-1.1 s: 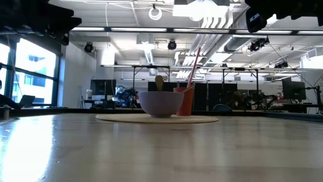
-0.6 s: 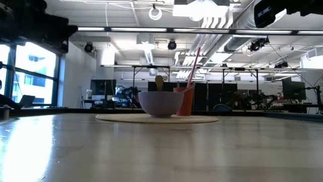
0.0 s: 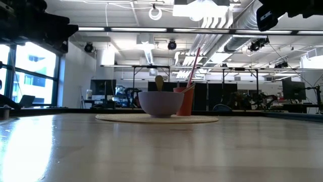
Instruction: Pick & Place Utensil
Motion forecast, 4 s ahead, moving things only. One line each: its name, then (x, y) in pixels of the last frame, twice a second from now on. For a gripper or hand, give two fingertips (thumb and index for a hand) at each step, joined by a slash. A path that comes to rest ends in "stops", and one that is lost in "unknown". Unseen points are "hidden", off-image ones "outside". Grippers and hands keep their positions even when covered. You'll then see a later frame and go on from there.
human hand: outside outside outside outside outside outside (285, 110)/(282, 113) (276, 110)/(273, 112) (291, 112)/(284, 115)
robot's left gripper: (77, 30)/(69, 23) (77, 43)/(69, 37) (77, 43)/(69, 38) (77, 43)/(69, 38) (77, 43)/(69, 38) (77, 43)/(69, 38) (77, 43)/(69, 38) (71, 39)/(61, 33) (70, 37)/(59, 31)
robot's right gripper: outside (270, 11)/(269, 11) (265, 29)/(265, 29) (259, 40)/(258, 40) stops

